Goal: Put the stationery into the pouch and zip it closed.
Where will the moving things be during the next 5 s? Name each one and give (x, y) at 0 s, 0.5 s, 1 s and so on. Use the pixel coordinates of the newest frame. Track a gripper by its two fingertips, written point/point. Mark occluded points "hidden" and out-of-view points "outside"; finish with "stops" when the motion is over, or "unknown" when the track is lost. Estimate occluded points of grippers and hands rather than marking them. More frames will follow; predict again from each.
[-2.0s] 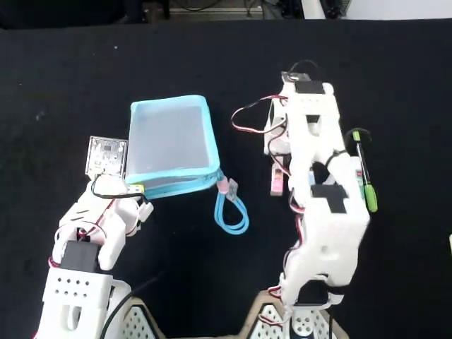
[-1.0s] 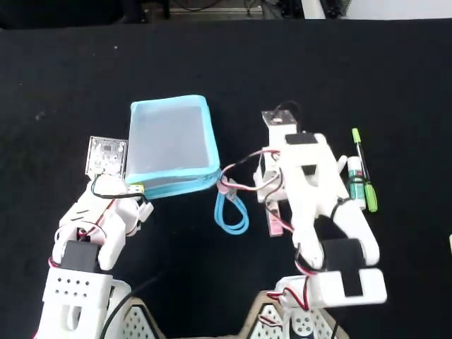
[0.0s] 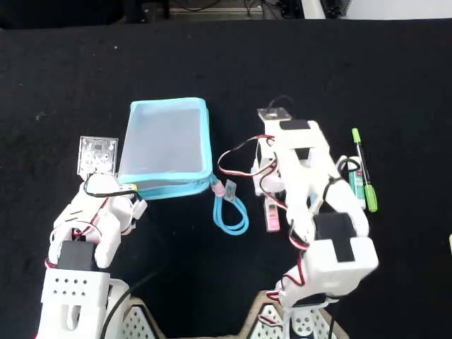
blue-trimmed mesh pouch: (167, 148) (167, 148) (167, 148) (165, 147) (161, 147) (158, 148) (166, 156) (168, 155) stops
pink eraser: (270, 213) (261, 198) (207, 196) (178, 191) (158, 184) (155, 168) (165, 177) (163, 167) (160, 156) (172, 142) (179, 133)
left gripper: (118, 179)/(122, 177) (118, 179)/(122, 177) (118, 179)/(122, 177) (114, 173)/(119, 172) (110, 165)/(115, 166) (105, 152)/(109, 156) (110, 157)/(115, 161) (114, 157)/(119, 159) (118, 157)/(123, 157) stops
right gripper: (262, 198)/(277, 196) (251, 186)/(266, 182) (193, 190)/(209, 178) (164, 188)/(179, 174) (145, 184)/(158, 168) (143, 167)/(157, 151) (154, 179)/(167, 162) (152, 169)/(166, 154) (150, 158)/(163, 144) (163, 174)/(179, 152) (224, 170)/(244, 148)

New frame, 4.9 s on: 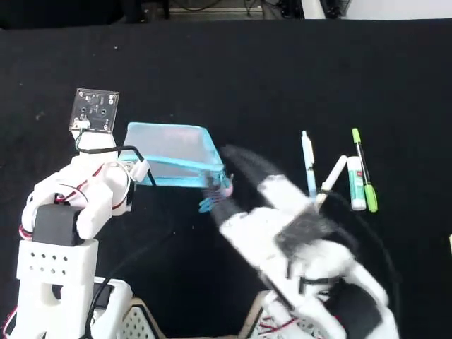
light blue pen: (309, 173) (309, 173) (309, 173) (309, 173) (309, 173) (306, 173) (296, 189) (283, 210) (279, 220) (281, 223) (283, 219)
white pen: (324, 191) hidden hidden hidden (324, 191) hidden hidden (329, 210) hidden hidden (329, 210)
right gripper: (206, 175)/(222, 148) (296, 152)/(328, 149) (297, 150)/(325, 148) (298, 148)/(322, 147) (299, 146)/(318, 146) (299, 144)/(310, 144) (287, 157)/(297, 156) (272, 175)/(281, 172) (265, 183)/(277, 180) (265, 186)/(278, 183) (268, 182)/(278, 179)

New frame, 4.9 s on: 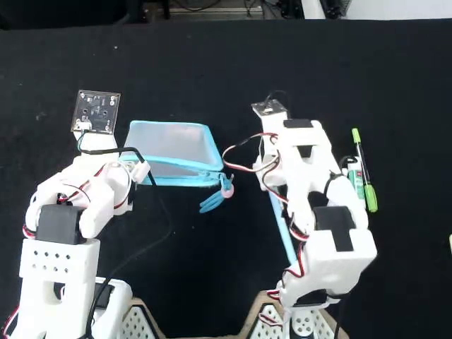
light blue pen: (281, 223) (288, 201) (252, 178) (206, 182) (197, 173) (188, 165) (180, 170) (171, 178) (167, 182) (163, 182) (162, 178)
right gripper: (266, 187)/(276, 184) (275, 162)/(285, 160) (229, 157)/(244, 147) (189, 173)/(201, 159) (183, 168)/(195, 154) (178, 162)/(190, 149) (170, 178)/(181, 164) (162, 199)/(171, 183) (159, 214)/(165, 194) (158, 220)/(162, 196) (159, 215)/(162, 193)

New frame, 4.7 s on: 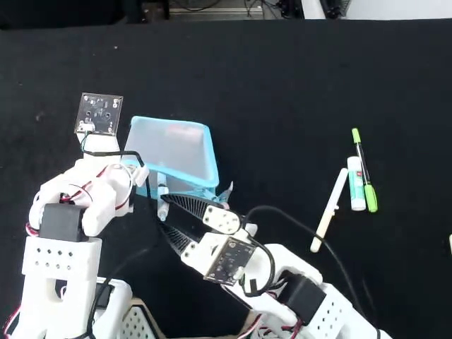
light blue pen: (162, 182) (162, 176) (162, 170) (162, 166) (162, 166) (160, 160) (177, 153) (188, 148) stops
right gripper: (158, 221)/(161, 197) (159, 212)/(163, 190) (159, 202)/(165, 183) (157, 196)/(163, 178) (157, 196)/(164, 178) (159, 182)/(167, 169) (176, 186)/(190, 163) (216, 174)/(237, 152) (271, 156)/(297, 144) (297, 164)/(323, 158) (324, 172)/(350, 172)

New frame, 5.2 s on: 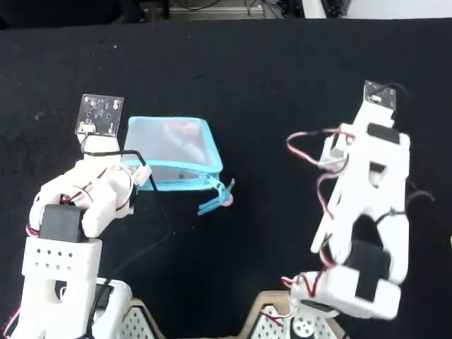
white pen: (329, 210) (329, 210) (326, 209) (304, 209) (275, 212) (272, 216) (273, 220) (274, 222) (274, 216) (273, 209) (250, 185)
right gripper: (335, 175)/(360, 177) (336, 176)/(355, 178) (333, 176)/(346, 179) (303, 174)/(314, 175) (262, 178)/(273, 175) (254, 181)/(266, 177) (254, 183)/(266, 179) (254, 183)/(267, 179) (254, 176)/(267, 172) (255, 169)/(266, 165) (227, 152)/(243, 143)

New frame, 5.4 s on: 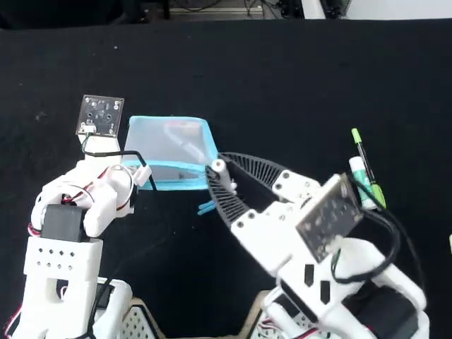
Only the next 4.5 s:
white pen: (225, 178) (197, 174) (182, 172) (174, 174) (161, 172) (165, 149) (167, 143) stops
right gripper: (207, 167)/(219, 155) (184, 172)/(196, 157) (170, 171)/(180, 158) (163, 186)/(171, 173) (170, 200)/(173, 184) (168, 197)/(177, 180) (200, 185)/(210, 175) (273, 167)/(292, 161) (309, 162)/(327, 160) (326, 166)/(343, 167)

